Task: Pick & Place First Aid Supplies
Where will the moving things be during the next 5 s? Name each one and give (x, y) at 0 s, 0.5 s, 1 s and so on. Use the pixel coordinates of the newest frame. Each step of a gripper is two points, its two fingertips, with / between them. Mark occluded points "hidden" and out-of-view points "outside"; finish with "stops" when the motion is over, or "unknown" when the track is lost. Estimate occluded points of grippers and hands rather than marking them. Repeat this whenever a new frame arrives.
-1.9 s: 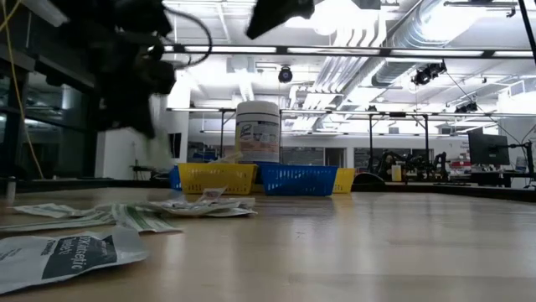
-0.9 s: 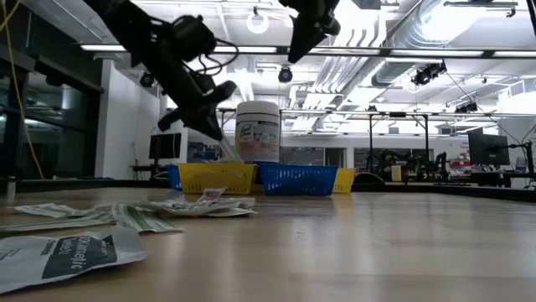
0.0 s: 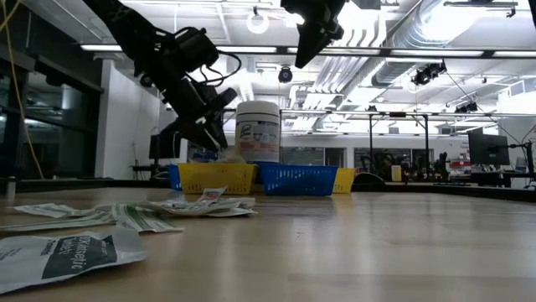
robot's left gripper: (217, 151)/(226, 147) (190, 130)/(198, 123) (129, 127)/(134, 118) (81, 140)/(83, 133) (25, 166)/(28, 156) (86, 127)/(95, 106) (113, 136)/(126, 110) (114, 151)/(131, 123) (111, 185)/(131, 161) (118, 199)/(137, 177) (128, 191)/(145, 167)
robot's right gripper: (300, 67)/(301, 67) (303, 68)/(304, 69) (298, 65)/(299, 66) (255, 51)/(256, 51) (212, 47)/(212, 47) (224, 132)/(224, 132) (219, 174)/(219, 174) (226, 218)/(226, 218) stops

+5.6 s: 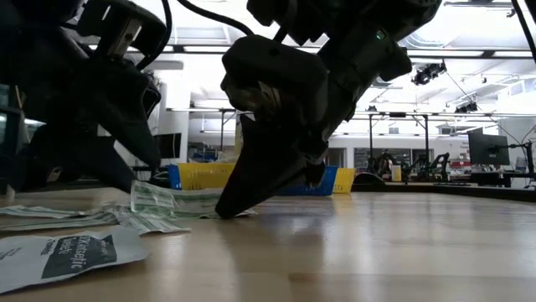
green and white wrapped bandage: (178, 200) (177, 201) (181, 193) (191, 152) (209, 126) (216, 133) (214, 133) (219, 145) (209, 157) (212, 159) (214, 164)
robot's left gripper: (132, 189)/(149, 163) (137, 210)/(151, 192) (135, 206)/(135, 206) (139, 159)/(139, 159) (183, 118)/(183, 118) (199, 137)/(199, 137) (198, 139)/(198, 139) (204, 147)/(204, 147) (192, 161)/(192, 161) (192, 162)/(192, 161) (202, 137)/(204, 136)
robot's right gripper: (224, 219)/(224, 219) (223, 219)/(223, 219) (224, 218)/(224, 218) (237, 110)/(237, 110) (248, 62)/(248, 62) (251, 80)/(252, 80) (254, 87)/(254, 87) (255, 88)/(255, 88) stops

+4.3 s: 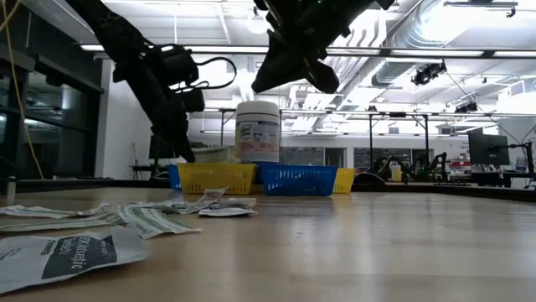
small red and white packet: (210, 196) (210, 196) (210, 196) (210, 196) (210, 196) (210, 196) (211, 197) (211, 199) (212, 198) (214, 182) (220, 142)
robot's left gripper: (193, 161)/(193, 161) (193, 153)/(195, 153) (195, 127)/(197, 123) (164, 122)/(169, 115) (128, 122)/(131, 115) (127, 123)/(129, 117) stops
robot's right gripper: (255, 89)/(255, 89) (255, 89)/(256, 89) (263, 96)/(263, 96) (263, 90)/(266, 94) (233, 121)/(251, 143) (207, 158)/(229, 178) (206, 170)/(224, 186) (208, 173)/(225, 188) (211, 185)/(228, 200) (218, 191)/(221, 194) (212, 165)/(212, 165)

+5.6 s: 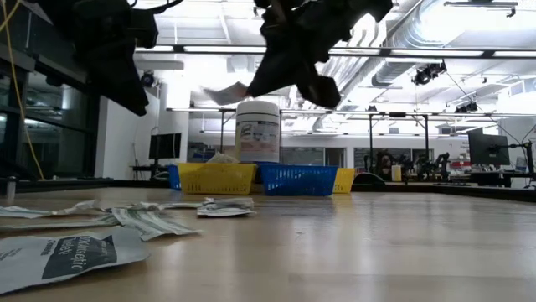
small red and white packet: (228, 93) (287, 98) (324, 110) (328, 122) (323, 150) (327, 167) hidden hidden hidden hidden hidden
robot's left gripper: (143, 112)/(145, 103) (165, 99)/(171, 92) (178, 84)/(186, 78) (175, 75)/(185, 71) (174, 75)/(185, 71) (174, 75)/(185, 71) (175, 78)/(185, 72) (178, 84)/(187, 77) (182, 115)/(188, 109) (198, 144)/(199, 140) (197, 157)/(197, 157)
robot's right gripper: (249, 94)/(249, 94) (300, 92)/(300, 92) (348, 100)/(348, 100) (338, 113)/(338, 113) (332, 145)/(332, 145) (331, 162)/(331, 162) (328, 160)/(332, 162) (316, 128)/(318, 132) (297, 113)/(299, 117) (301, 134)/(305, 138) (291, 144)/(297, 150)

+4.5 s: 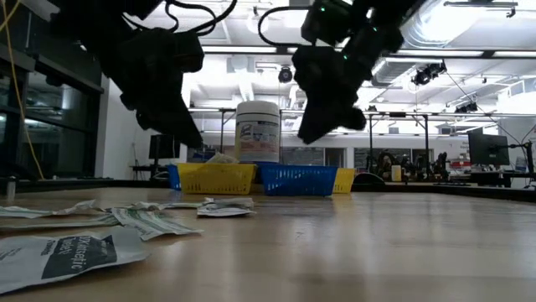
small white packet with dark print: (230, 202) (230, 202) (230, 202) (236, 201) (246, 199) (247, 198) (248, 198) (247, 197) (246, 194) (245, 193) (246, 182)
robot's left gripper: (198, 144)/(199, 140) (197, 157)/(197, 157) (209, 174)/(209, 174) (210, 208)/(210, 208) (208, 228)/(208, 228) (208, 228)/(208, 228) (208, 228)/(208, 228) (207, 229)/(207, 229) (208, 228)/(208, 228) (212, 216)/(212, 216) (204, 140)/(201, 138)
robot's right gripper: (301, 134)/(305, 138) (291, 144)/(297, 150) (286, 139)/(292, 145) (283, 132)/(289, 139) (275, 146)/(283, 156) (258, 162)/(278, 185) (249, 172)/(266, 193) (245, 174)/(258, 191) (251, 183)/(255, 187) (253, 185)/(253, 185) (253, 177)/(253, 177)

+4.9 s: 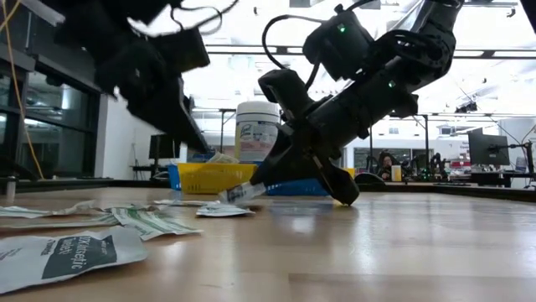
small white packet with dark print: (243, 193) (260, 138) (320, 127) (321, 144) (323, 161) (322, 163) (320, 162) (318, 162) hidden hidden hidden
robot's left gripper: (205, 153)/(202, 152) (197, 117)/(195, 115) (203, 118)/(204, 115) (219, 118)/(222, 114) (219, 120)/(223, 117) (219, 120)/(223, 117) (219, 121)/(223, 117) (217, 123)/(221, 119) (217, 123)/(220, 119) (204, 138)/(205, 133) (150, 156)/(142, 153)
robot's right gripper: (253, 183)/(253, 183) (269, 133)/(269, 133) (322, 119)/(322, 119) (337, 140)/(337, 140) (328, 152)/(328, 152) (319, 160)/(320, 160) (314, 153)/(325, 162) (309, 142)/(320, 153) (294, 120)/(303, 134) (279, 104)/(287, 122) (279, 103)/(290, 122)

